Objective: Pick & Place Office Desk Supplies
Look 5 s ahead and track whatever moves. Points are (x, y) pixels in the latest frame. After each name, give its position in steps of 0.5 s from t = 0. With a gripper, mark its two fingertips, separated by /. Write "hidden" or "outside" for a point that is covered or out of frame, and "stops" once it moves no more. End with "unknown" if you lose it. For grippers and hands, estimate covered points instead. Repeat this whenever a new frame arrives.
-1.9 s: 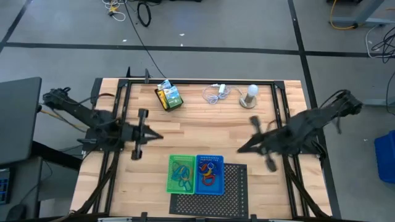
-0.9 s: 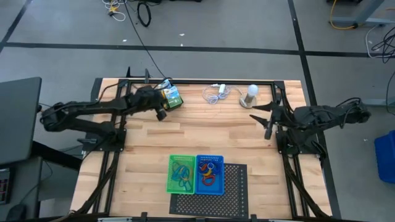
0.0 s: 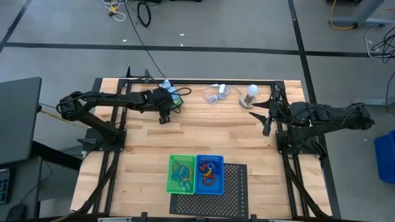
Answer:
black basket of packaged supplies: (169, 97) (169, 97) (170, 97) (172, 98) (180, 101) (189, 106) (197, 110) (202, 112) (205, 113) stops
robot's left gripper: (169, 103)/(171, 110) (171, 104)/(173, 112) (170, 107)/(171, 114) (172, 109)/(172, 110) (175, 115)/(175, 115) (180, 117)/(180, 118) (188, 121)/(188, 122) (195, 121)/(195, 122) (196, 122)/(195, 124) (196, 118)/(195, 125) (197, 116)/(195, 125)
robot's right gripper: (248, 112)/(251, 104) (249, 113)/(251, 105) (248, 113)/(251, 105) (248, 114)/(250, 106) (248, 116)/(250, 108) (237, 123)/(238, 115) (228, 119)/(228, 112) (224, 118)/(224, 111) (225, 118)/(224, 111) (227, 119)/(225, 112) (227, 120)/(226, 113)

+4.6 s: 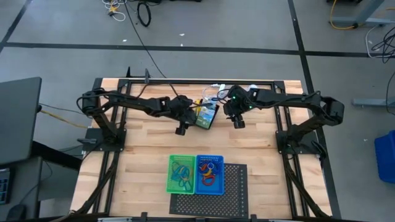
black basket of packaged supplies: (205, 114) (205, 114) (205, 114) (205, 114) (205, 114) (206, 114) (209, 115) (210, 115) (211, 115) (213, 116) (215, 117)
robot's left gripper: (196, 117)/(195, 125) (197, 116)/(195, 124) (184, 101)/(185, 109) (185, 105)/(185, 107) (189, 112)/(189, 112) (193, 118)/(193, 118) (198, 120)/(198, 120) (201, 120)/(201, 121) (202, 122)/(202, 122) (201, 126)/(201, 126) (207, 134)/(207, 134)
robot's right gripper: (227, 119)/(226, 111) (227, 121)/(225, 115) (227, 120)/(226, 113) (225, 113)/(225, 110) (227, 114)/(227, 114) (227, 115)/(227, 115) (231, 119)/(231, 119) (230, 121)/(227, 114) (230, 127)/(227, 120) (232, 130)/(230, 123) (231, 133)/(228, 126)

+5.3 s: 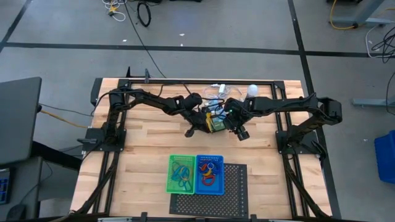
robot's left gripper: (210, 133)/(210, 133) (209, 132)/(209, 132) (207, 121)/(207, 121) (205, 121)/(205, 121) (210, 124)/(210, 124) (209, 123)/(209, 123) (210, 123)/(210, 123) (211, 123)/(211, 123) (211, 124)/(211, 124) (212, 119)/(212, 119) (212, 114)/(211, 114)

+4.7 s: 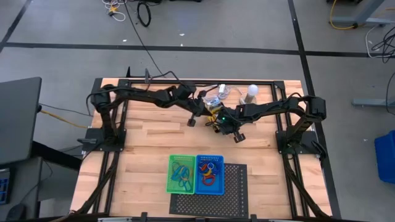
black basket of packaged supplies: (219, 115) (219, 115) (219, 114) (220, 111) (222, 107) (225, 104) (228, 103) (232, 107) (240, 114) (243, 125) (242, 138)
robot's left gripper: (212, 116)/(212, 116) (211, 115)/(211, 115) (209, 109)/(209, 109) (208, 105)/(208, 105) (206, 101)/(206, 101) (199, 97)/(199, 97) (196, 100)/(196, 100) (193, 98)/(193, 98) (191, 97)/(191, 97) stops
robot's right gripper: (228, 130)/(228, 130) (228, 129)/(228, 129) (227, 127)/(227, 127) (226, 122)/(226, 122) (225, 119)/(225, 119) (227, 115)/(227, 115) (230, 117)/(230, 117) (232, 121)/(232, 121) (238, 129)/(238, 129) (243, 141)/(243, 141) (244, 150)/(244, 150)

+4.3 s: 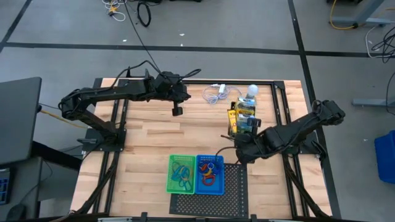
black basket of packaged supplies: (244, 120) (243, 133) (241, 145) (240, 158) (241, 167) (240, 173) (238, 176) (235, 179) stops
robot's right gripper: (242, 137)/(242, 136) (245, 146)/(245, 146) (244, 160)/(244, 160) (243, 176)/(243, 176) (246, 188)/(246, 188) (243, 194)/(243, 194) (240, 197)/(240, 197) (240, 200)/(240, 199) (240, 208)/(240, 200) stops

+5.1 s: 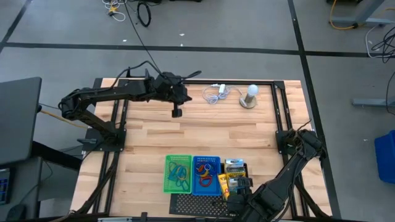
robot's left gripper: (191, 99)/(191, 99) (192, 100)/(192, 100) (193, 97)/(193, 97) (157, 100)/(157, 101) (143, 124)/(143, 124) (151, 123)/(151, 123) (161, 119)/(161, 120) (163, 115)/(163, 115) (164, 120)/(164, 120) (155, 116)/(155, 116) (155, 116)/(155, 116)
robot's right gripper: (239, 211)/(239, 200) (240, 212)/(239, 199) (238, 207)/(236, 193) (262, 188)/(256, 172) (279, 180)/(277, 166) (277, 174)/(270, 162) (257, 148)/(254, 137) (247, 144)/(244, 134) (245, 140)/(243, 131) stops

